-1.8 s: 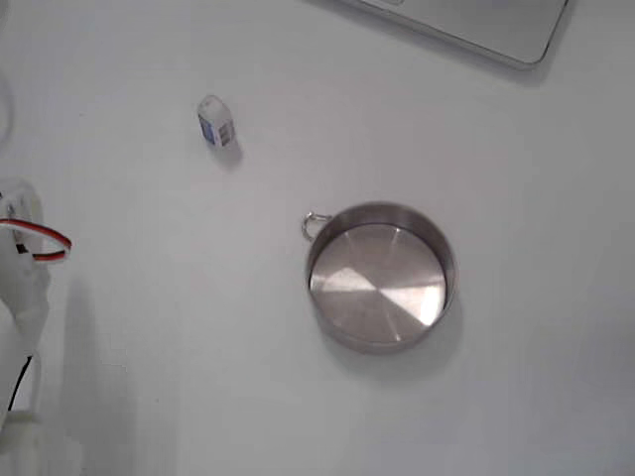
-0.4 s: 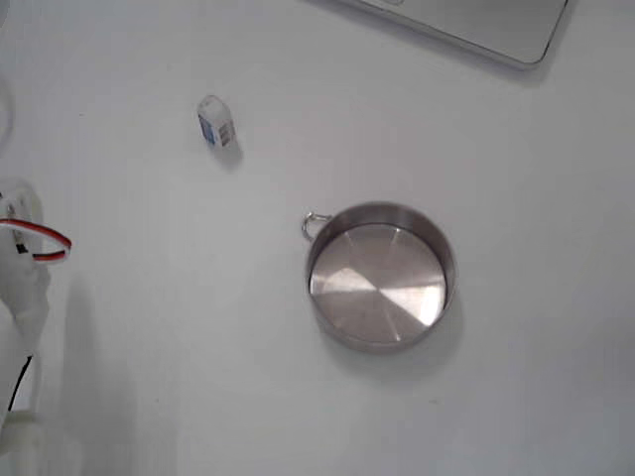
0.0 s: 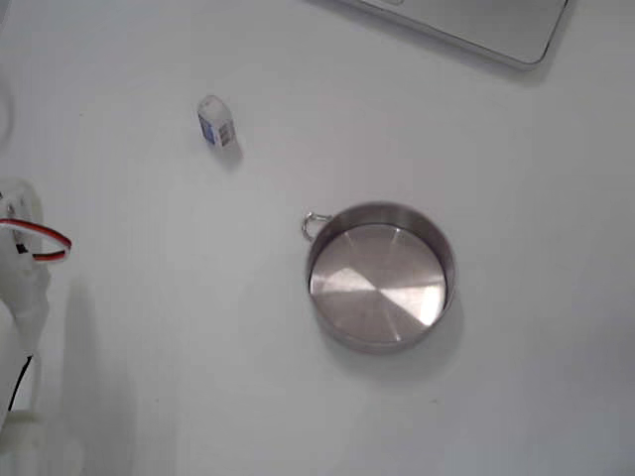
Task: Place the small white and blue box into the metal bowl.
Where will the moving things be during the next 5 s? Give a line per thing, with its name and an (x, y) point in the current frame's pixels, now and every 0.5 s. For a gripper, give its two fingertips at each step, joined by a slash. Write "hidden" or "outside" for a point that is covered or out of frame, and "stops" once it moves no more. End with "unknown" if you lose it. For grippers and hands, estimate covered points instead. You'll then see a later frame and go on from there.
white robot gripper: outside outside outside outside outside (117, 102)/(133, 106) (182, 99)/(195, 104) (191, 127)/(215, 135) (186, 157)/(225, 170) (186, 154)/(237, 169) (189, 127)/(251, 144)

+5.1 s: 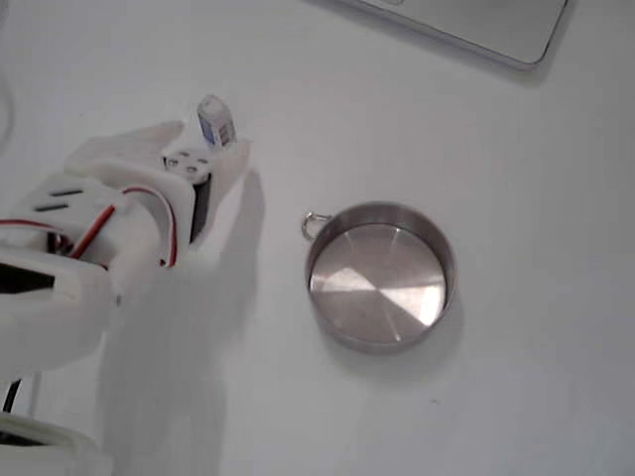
small white and blue box: (216, 122) (216, 122) (216, 122) (216, 122) (216, 122) (217, 123) (228, 114) (269, 159) (318, 217) (364, 260) (357, 273)
white robot gripper: (183, 123)/(246, 140) (187, 116)/(253, 131) (193, 99)/(266, 119) (194, 98)/(269, 118) (199, 94)/(250, 106) (216, 95)/(245, 105) (234, 84)/(256, 92) (289, 118)/(314, 134) (353, 164)/(383, 189) (393, 185)/(426, 215) (227, 65)/(239, 66)

